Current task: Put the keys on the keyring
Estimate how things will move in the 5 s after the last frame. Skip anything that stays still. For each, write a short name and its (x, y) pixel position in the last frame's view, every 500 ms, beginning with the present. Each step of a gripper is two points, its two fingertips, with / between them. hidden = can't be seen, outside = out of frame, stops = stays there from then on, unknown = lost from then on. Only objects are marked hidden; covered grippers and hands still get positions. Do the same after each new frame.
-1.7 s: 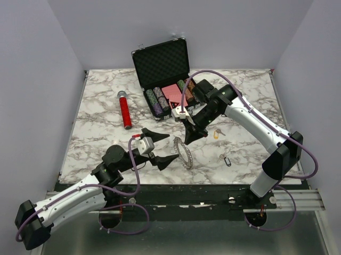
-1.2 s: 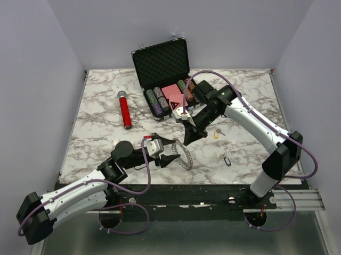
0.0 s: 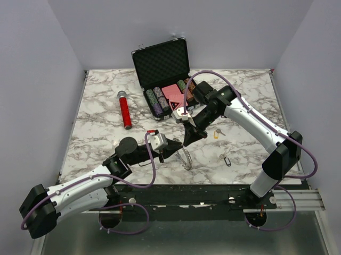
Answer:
large wire-looped metal keyring: (183, 155) (183, 154) (172, 159) (172, 159) (172, 159) (170, 162) (171, 157) (172, 153) (173, 155) (171, 155) (170, 156)
key with blue tag: hidden hidden hidden hidden hidden (168, 171) hidden hidden (175, 159) stops
robot's left gripper: (183, 144)/(183, 146) (183, 145)/(183, 145) (172, 148)/(172, 148) (170, 150)/(170, 150) (171, 149)/(171, 149) (170, 149)/(170, 149) (165, 140)/(169, 151) (169, 142)/(172, 150) (172, 145)/(172, 147) (172, 146)/(172, 146) (168, 148)/(168, 148)
robot's right gripper: (184, 145)/(184, 145) (184, 145)/(184, 145) (184, 149)/(181, 144) (181, 151)/(177, 146) (175, 153)/(172, 150) (172, 152)/(172, 152) (174, 149)/(174, 149) (173, 146)/(173, 146) (174, 146)/(174, 146) (174, 147)/(174, 146) (174, 149)/(171, 145)

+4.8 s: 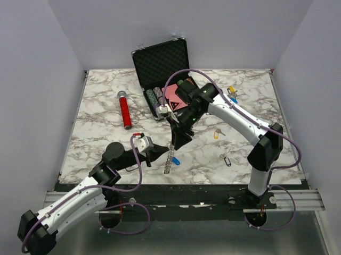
key with blue tag: (176, 161) (169, 158) (168, 158) (165, 158) hidden (173, 158) (171, 158) (172, 159) (170, 161) stops
robot's left gripper: (169, 148)/(169, 148) (167, 145)/(167, 145) (167, 144)/(167, 144) (166, 143)/(166, 143) (162, 137)/(168, 147) (166, 142)/(169, 149) (170, 146)/(170, 146) (168, 149)/(168, 149) stops
robot's right gripper: (175, 149)/(173, 144) (173, 149)/(170, 144) (171, 148)/(168, 145) (169, 144)/(169, 144) (171, 144)/(171, 144) (172, 146)/(172, 146) (172, 147)/(172, 147) (174, 150)/(171, 143) (177, 154)/(172, 147) (173, 151)/(169, 146) (168, 148)/(168, 148)

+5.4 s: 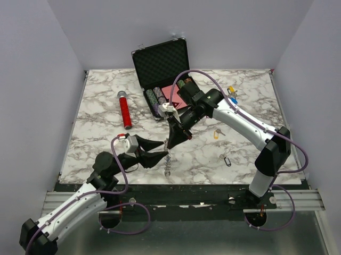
key with blue tag: (167, 160) (168, 160) (170, 161) (174, 160) (177, 160) (176, 159) (172, 161) stops
robot's left gripper: (164, 142)/(168, 151) (164, 140)/(168, 151) (169, 146)/(171, 150) (171, 149)/(171, 149) (171, 150)/(172, 151) (170, 151)/(170, 151) (169, 151)/(169, 151) (168, 148)/(168, 148) stops
robot's right gripper: (168, 148)/(168, 148) (171, 149)/(171, 149) (171, 149)/(171, 149) (172, 150)/(172, 150) (172, 150)/(172, 150) (173, 152)/(170, 147) (175, 150)/(171, 145) (174, 151)/(171, 147) (171, 149)/(169, 146) stops

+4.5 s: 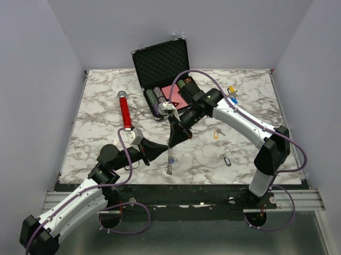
large wire-looped metal keyring: (170, 157) (169, 158) (169, 158) (169, 158) (169, 158) (169, 159) (168, 162) (168, 165) (167, 159) (164, 151) (160, 146)
key with blue tag: (172, 161) (171, 161) (170, 161) (169, 161) (170, 161) (170, 163) (169, 166) (169, 169) (170, 164) (167, 154) (158, 148)
robot's left gripper: (168, 146)/(168, 146) (168, 146)/(168, 147) (168, 146)/(169, 148) (168, 147)/(169, 148) (169, 148)/(169, 148) (169, 148)/(169, 148) (166, 149)/(166, 149) (167, 156)/(167, 156) (168, 157)/(168, 157) (163, 140)/(163, 140) (159, 139)/(159, 139)
robot's right gripper: (169, 147)/(169, 147) (169, 147)/(169, 147) (169, 148)/(169, 148) (169, 148)/(169, 148) (169, 148)/(169, 148) (169, 148)/(169, 148) (174, 143)/(171, 136) (187, 147)/(182, 136) (191, 146)/(185, 135) (210, 128)/(212, 121) (224, 123)/(229, 120)

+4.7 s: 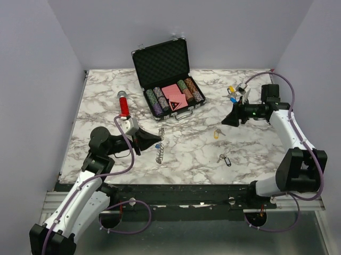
key with blue tag: (158, 147) (159, 149) (159, 153) (160, 159) (162, 160) (160, 151) (161, 152) (162, 157) (161, 158) (159, 158) (161, 156)
key with yellow tag: (218, 133) (218, 133) (218, 133) (218, 133) (218, 133) (218, 133) (218, 133) (218, 133) (218, 133) (218, 133) (214, 128)
robot's right gripper: (222, 122)/(226, 118) (223, 124)/(227, 123) (218, 125)/(222, 125) (217, 129)/(220, 128) (216, 128)/(219, 128) (215, 129)/(218, 128) (216, 129)/(218, 129) (216, 129)/(217, 129) (216, 130)/(217, 129) (217, 130)/(217, 130) (217, 122)/(217, 122)

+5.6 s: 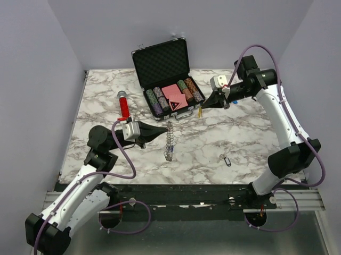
key with yellow tag: (200, 112) (185, 129) (180, 133) (178, 132) (177, 131) stops
robot's right gripper: (202, 107)/(202, 107) (186, 125)/(186, 125) (181, 130)/(181, 130) (179, 128)/(179, 128) (178, 127)/(178, 127) (177, 127)/(177, 127) (176, 127)/(176, 127) stops

